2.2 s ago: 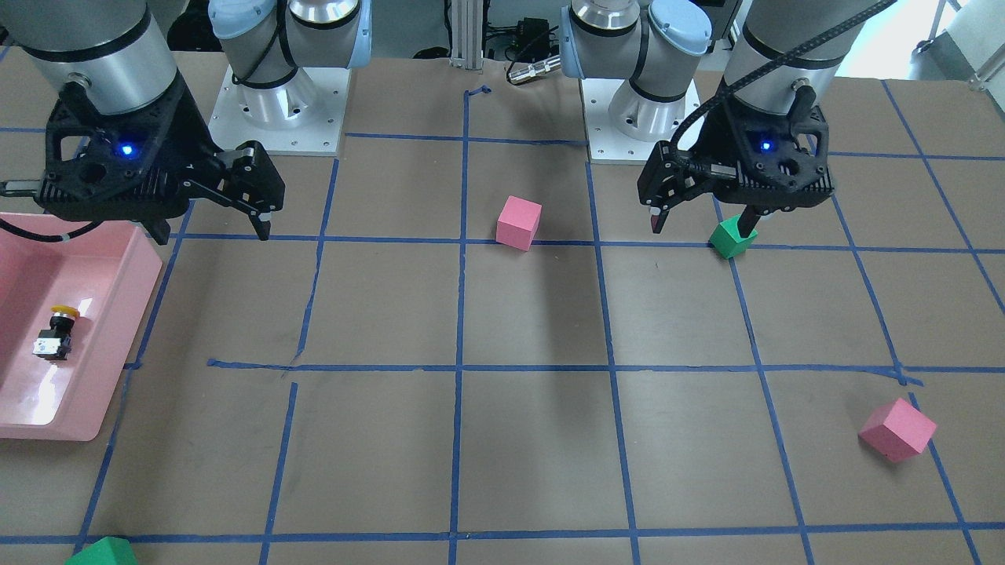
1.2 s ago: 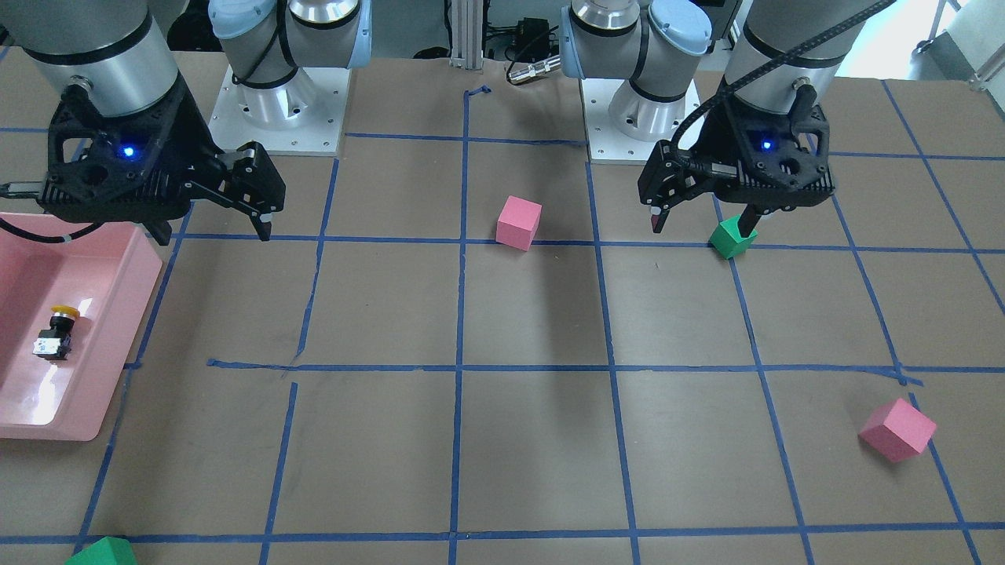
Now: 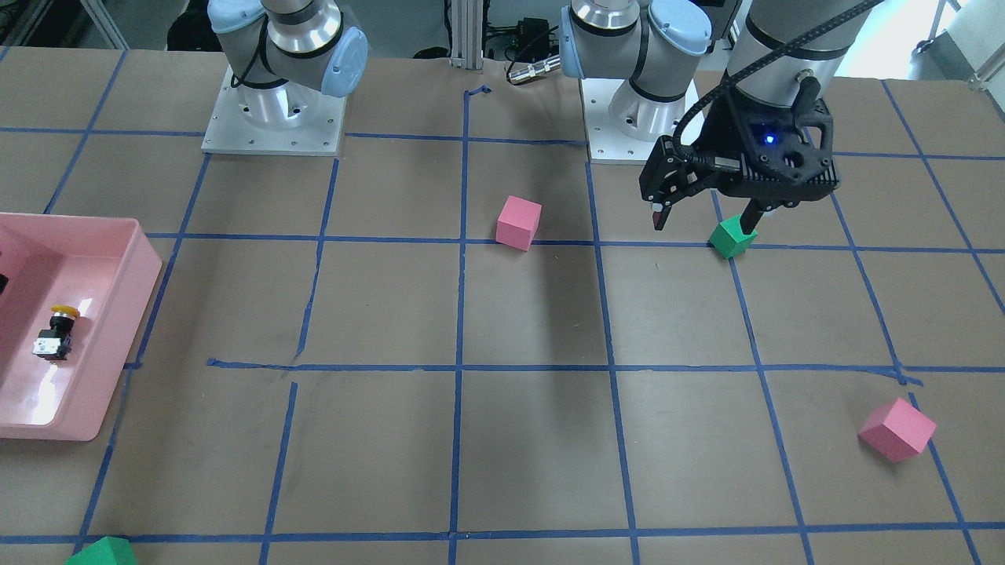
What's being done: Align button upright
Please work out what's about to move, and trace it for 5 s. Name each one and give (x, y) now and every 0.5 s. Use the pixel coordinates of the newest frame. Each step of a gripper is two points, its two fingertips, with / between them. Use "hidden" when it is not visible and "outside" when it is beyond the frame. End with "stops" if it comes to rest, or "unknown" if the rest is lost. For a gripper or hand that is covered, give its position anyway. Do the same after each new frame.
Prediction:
robot's right gripper: outside (28, 336)/outside (67, 326)/(6, 320) (77, 328)/(19, 323) (79, 329)/(22, 324) (80, 332)/(25, 327) (84, 341)/(30, 337) (91, 342)/(38, 337) (85, 341)/(51, 339) (77, 340)/(51, 338) (33, 334)/(5, 332)

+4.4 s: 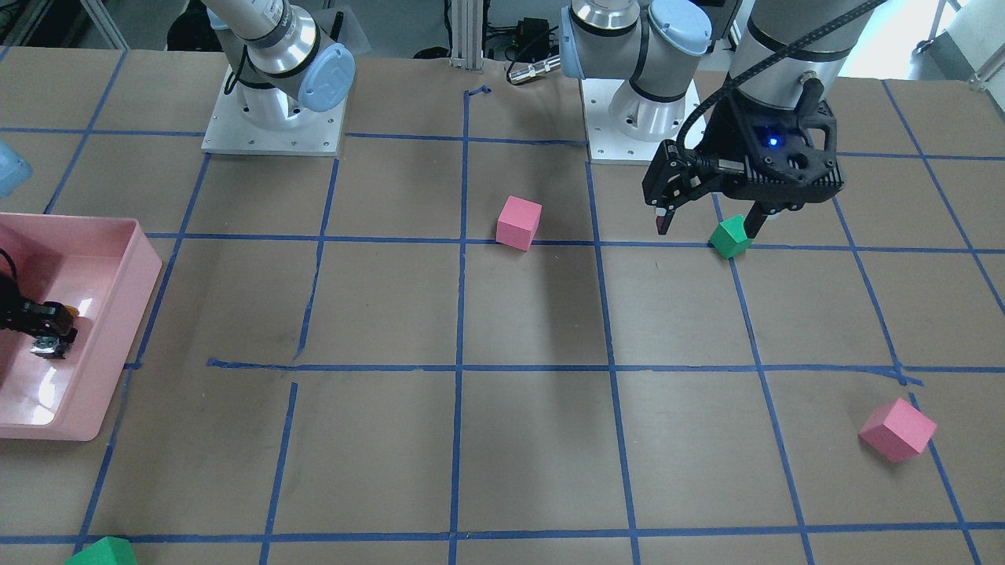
yellow-capped push button: (57, 333) hidden hidden hidden (292, 353) hidden hidden hidden hidden (471, 355) (471, 355)
robot's right gripper: (78, 340)/(53, 338) (43, 337)/(16, 335) outside (108, 337)/(71, 337) (343, 346)/(311, 348) (451, 360)/(423, 359) (484, 369)/(457, 368) (490, 360)/(465, 360) (487, 355)/(460, 355) (496, 332)/(437, 332) (370, 288)/(301, 291)

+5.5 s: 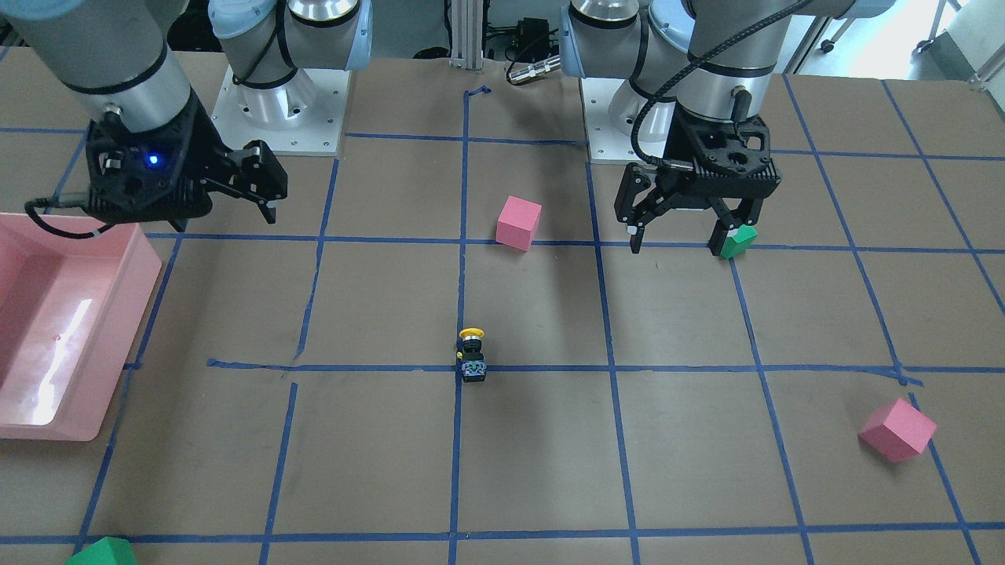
robot's left gripper: (703, 257)/(632, 256) (641, 276)/(576, 272) (586, 302)/(526, 296) (543, 320)/(487, 316) (507, 338)/(453, 336) (506, 349)/(452, 346) (495, 352)/(457, 350) (482, 354)/(462, 352) (487, 362)/(465, 362) (507, 353)/(485, 353) (477, 324)/(458, 332)
robot's right gripper: (270, 207)/(187, 215) (280, 181)/(197, 188) (299, 186)/(216, 193) (301, 194)/(218, 202) stops

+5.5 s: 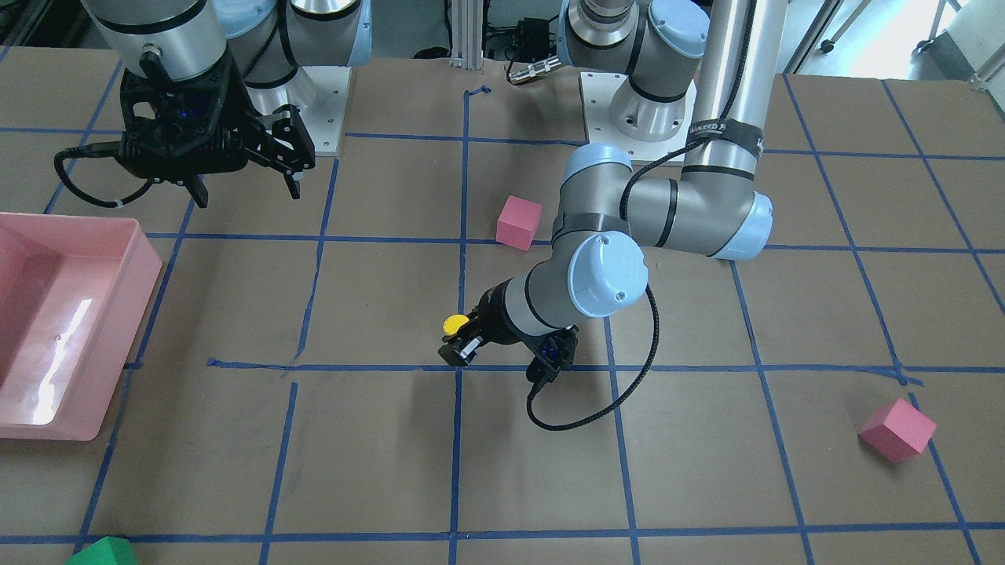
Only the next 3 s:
yellow-capped push button: (455, 336) (460, 346) stops
robot's left gripper: (460, 328)/(447, 342) (452, 336)/(442, 352) (463, 336)/(446, 363) (501, 337)/(465, 377) (588, 305)/(529, 320) (665, 261)/(593, 264) (646, 236)/(569, 235)

